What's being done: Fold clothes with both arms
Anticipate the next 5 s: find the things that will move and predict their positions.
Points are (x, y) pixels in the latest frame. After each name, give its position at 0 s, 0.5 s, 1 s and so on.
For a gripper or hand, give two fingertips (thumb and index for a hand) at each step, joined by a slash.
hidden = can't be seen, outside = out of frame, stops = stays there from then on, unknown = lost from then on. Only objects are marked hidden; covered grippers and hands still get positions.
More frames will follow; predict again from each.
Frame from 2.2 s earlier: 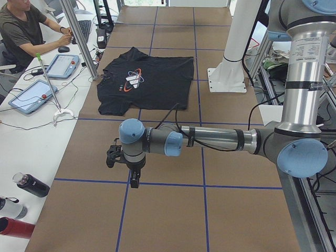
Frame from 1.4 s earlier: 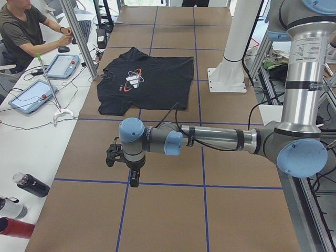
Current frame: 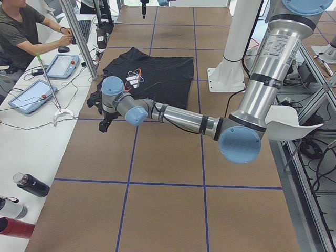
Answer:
hand on the left: (70, 37)/(73, 38) (56, 38)/(59, 39) (42, 40)/(45, 41) (51, 43)/(55, 44) (66, 46)/(70, 48) stops
hand on the right: (69, 33)/(72, 34) (61, 33)/(64, 34) (52, 34)/(56, 35) outside outside outside outside outside outside outside outside
robot's left gripper: (105, 130)/(115, 118) (102, 122)/(111, 109) (101, 121)/(109, 108) stops
robot's right gripper: (145, 19)/(144, 15) (137, 33)/(137, 28) (134, 43)/(133, 38) (135, 48)/(134, 43) (135, 49)/(134, 45) (134, 49)/(133, 46) (134, 49)/(134, 47) (133, 48)/(133, 48) (131, 48)/(131, 48) (130, 55)/(130, 55) (124, 65)/(124, 65)

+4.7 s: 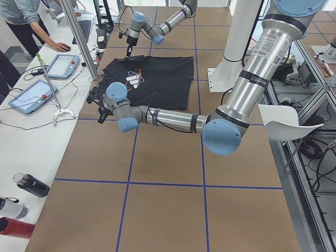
hand on the left: (66, 46)/(70, 48) (66, 46)/(70, 48) (66, 46)/(70, 48) (66, 46)/(70, 48) (67, 40)/(71, 43) (69, 34)/(72, 36) (70, 28)/(74, 30) (71, 26)/(75, 28) stops
robot's left gripper: (102, 119)/(109, 106) (102, 121)/(109, 107) (102, 120)/(109, 107) (104, 113)/(109, 100) (100, 107)/(104, 95) (98, 110)/(101, 100) (101, 113)/(104, 104) (99, 114)/(102, 106) (98, 112)/(101, 105) (100, 113)/(102, 106) (101, 114)/(102, 107)
robot's right gripper: (127, 60)/(127, 60) (123, 67)/(123, 67) (123, 68)/(123, 65) (123, 57)/(125, 53) (125, 51)/(127, 47) (130, 48)/(132, 45) stops

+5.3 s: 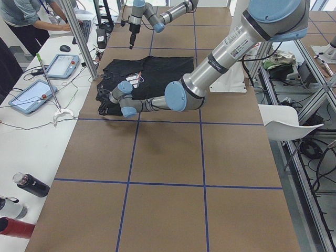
robot's left gripper: (101, 114)/(103, 107) (101, 114)/(103, 109) (102, 114)/(103, 110) (102, 113)/(103, 111) (102, 110)/(102, 110) (101, 102)/(101, 101) (111, 95)/(111, 95) (118, 89)/(118, 89) (113, 84)/(113, 84) (112, 79)/(112, 79) (112, 81)/(112, 77)

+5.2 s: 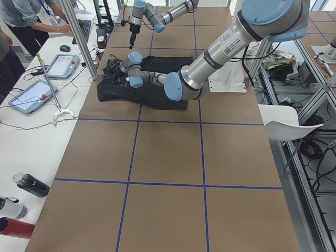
robot's left gripper: (112, 82)/(112, 75) (114, 80)/(114, 69) (122, 84)/(122, 72) (136, 87)/(136, 75) (147, 92)/(147, 79) (154, 96)/(154, 82) (159, 101)/(160, 87) stops
robot's right gripper: (132, 49)/(133, 46) (131, 49)/(133, 46) (132, 47)/(133, 44) (138, 40)/(140, 38) (153, 33)/(155, 31) (171, 37)/(172, 34) (183, 45)/(183, 42) (190, 54)/(190, 50) (193, 58)/(193, 54) stops

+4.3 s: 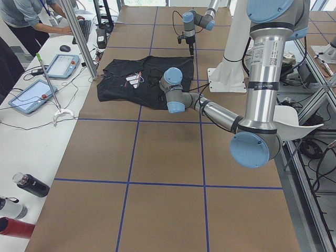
robot's left gripper: (158, 100)/(160, 86) (158, 100)/(160, 86) (158, 100)/(160, 86) (158, 101)/(160, 87) (158, 101)/(160, 87) (158, 101)/(160, 87) (158, 101)/(160, 87) (158, 101)/(159, 87) (158, 100)/(160, 87) (161, 100)/(162, 86) (176, 100)/(175, 87)

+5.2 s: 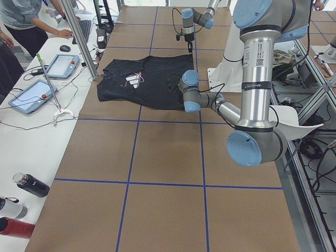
hand on the left: (69, 31)/(73, 34) (69, 31)/(73, 34) (69, 31)/(74, 35) (69, 31)/(74, 35) (69, 31)/(74, 35) (69, 31)/(74, 35) (69, 31)/(73, 34) (68, 30)/(72, 33) (67, 28)/(70, 32) (65, 25)/(68, 30) (58, 11)/(61, 15)
robot's left gripper: (180, 101)/(178, 88) (181, 107)/(179, 95) (182, 109)/(180, 96) (183, 109)/(181, 97) (183, 108)/(181, 97) (184, 108)/(183, 98) (185, 108)/(184, 98) (185, 105)/(184, 98) (185, 104)/(184, 99) (187, 100)/(187, 99) (193, 94)/(193, 93)
robot's right gripper: (192, 57)/(192, 57) (190, 56)/(190, 55) (190, 55)/(190, 55) (189, 54)/(189, 54) (188, 53)/(188, 53) (188, 53)/(188, 53) (187, 53)/(187, 52) (187, 52)/(187, 52) (187, 52)/(187, 52) (187, 52)/(187, 52) (190, 49)/(190, 49)

